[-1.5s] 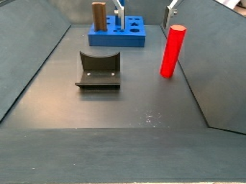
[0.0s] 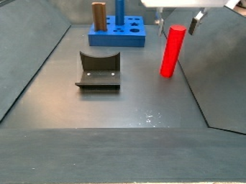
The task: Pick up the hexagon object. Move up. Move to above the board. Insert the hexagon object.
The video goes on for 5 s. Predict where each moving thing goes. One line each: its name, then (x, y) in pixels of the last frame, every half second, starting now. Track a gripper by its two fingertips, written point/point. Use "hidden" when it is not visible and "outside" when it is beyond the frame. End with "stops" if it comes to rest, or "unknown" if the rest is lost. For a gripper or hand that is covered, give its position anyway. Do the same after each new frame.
red hexagonal peg: (173, 51) (173, 51) (173, 51) (173, 51) (175, 46) (178, 34) (179, 23) (180, 12) (181, 5) (178, 2) (158, 0)
gripper: (161, 34)/(189, 33) (161, 44)/(187, 42) (168, 43)/(180, 42) (168, 43)/(180, 42) (169, 39)/(181, 38) (172, 26)/(185, 25) (172, 10)/(186, 9) outside outside outside outside

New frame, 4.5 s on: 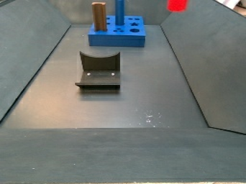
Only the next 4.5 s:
red hexagonal peg: (178, 2) (158, 0) hidden hidden (140, 1) (142, 4) (142, 7) (139, 12) (137, 14) (137, 17)
gripper: outside outside outside outside outside outside outside (133, 1)/(143, 1) (131, 6)/(141, 6) (131, 12)/(141, 12)

